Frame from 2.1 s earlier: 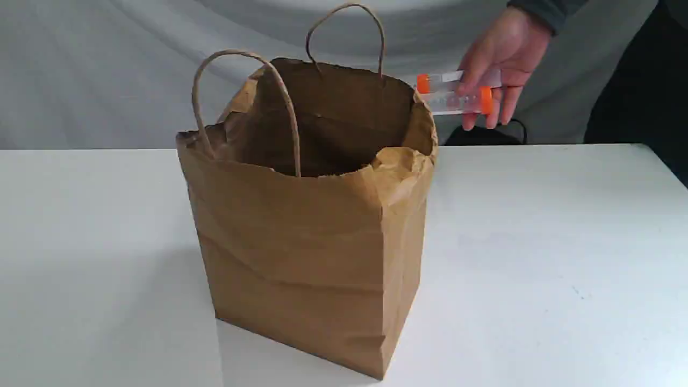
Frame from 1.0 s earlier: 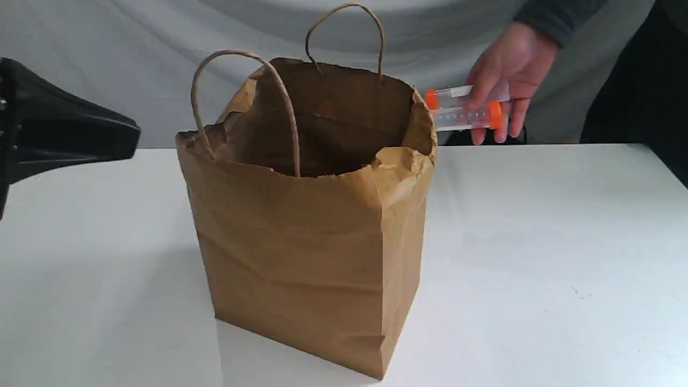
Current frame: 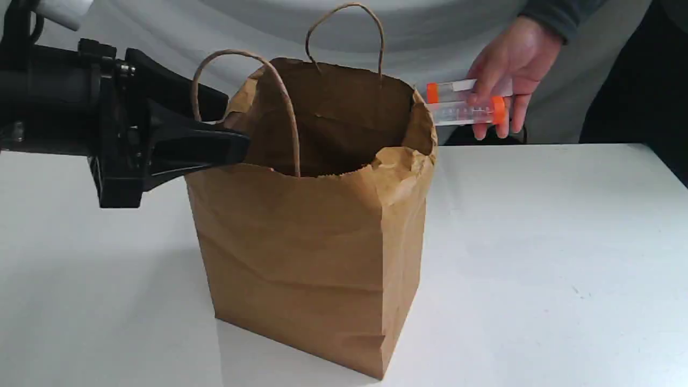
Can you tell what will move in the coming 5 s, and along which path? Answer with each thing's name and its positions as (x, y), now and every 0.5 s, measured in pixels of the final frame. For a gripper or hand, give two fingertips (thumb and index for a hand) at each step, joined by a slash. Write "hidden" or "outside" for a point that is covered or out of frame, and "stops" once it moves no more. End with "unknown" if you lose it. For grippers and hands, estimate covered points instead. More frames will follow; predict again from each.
brown paper bag: (310, 209) (308, 207) (306, 206) (303, 204) (304, 205) (305, 206) (305, 206) (304, 200) (292, 200) (266, 210) (264, 213)
clear tube with orange cap: (470, 89) (470, 86) (470, 85) (471, 85) (469, 82) (463, 86) (451, 97) hidden hidden hidden hidden
clear tube with orange cap: (463, 112) (463, 109) (463, 108) (463, 108) (462, 105) (458, 109) (444, 118) (432, 119) (398, 89) (328, 19) hidden
left gripper: (247, 148)/(227, 106) (230, 121)/(229, 113) (226, 116)/(225, 108) (222, 110)/(221, 103) (229, 119)/(227, 111) (232, 124)/(230, 115) (232, 124)/(230, 115) (238, 88)/(236, 79) (242, 50)/(241, 41) (241, 22)/(240, 13) (241, 16)/(240, 8)
right gripper: outside outside outside outside (413, 32)/(446, 40) (377, 85)/(406, 83) (373, 110)/(406, 111) (381, 109)/(401, 111) (384, 113)/(394, 114) (375, 131)/(384, 134) (370, 133)/(380, 138)
human hand: (474, 100)/(479, 138) (473, 97)/(479, 133) (472, 97)/(479, 133) (473, 97)/(480, 133) (472, 95)/(478, 131) (468, 99)/(474, 134) (453, 108)/(461, 143) (442, 108)/(449, 144) (436, 108)/(442, 143) outside outside

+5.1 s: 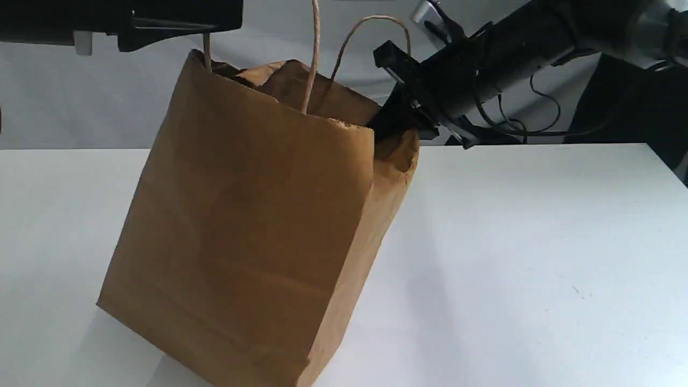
brown paper bag: (264, 213) (279, 186) (289, 172) (284, 200) (287, 209) stops
left gripper: (241, 16)/(240, 8) (240, 48)/(239, 39) (240, 80)/(239, 71) (239, 106)/(238, 97) (233, 115)/(232, 106) (238, 117)/(236, 108) (236, 116)/(234, 107) (201, 103)/(198, 94) (170, 116)/(169, 107) (108, 115)/(107, 105) (50, 98)/(49, 87)
right gripper: (370, 133)/(380, 138) (369, 99)/(378, 102) (364, 78)/(373, 81) (353, 103)/(363, 106) (355, 114)/(366, 116) (350, 111)/(372, 115) (353, 96)/(394, 105) (372, 49)/(409, 63) (390, 13)/(425, 21) (435, 40)/(455, 45) (500, 86)/(506, 92)

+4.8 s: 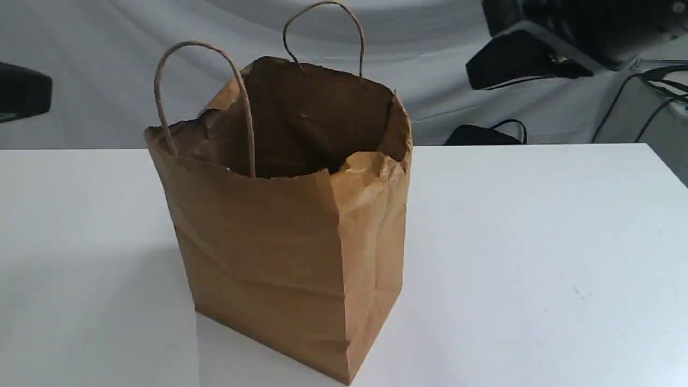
right gripper: (471, 80)/(477, 86) (543, 95)/(548, 102) (615, 111)/(620, 118) (658, 120)/(662, 128) outside outside outside outside outside outside outside

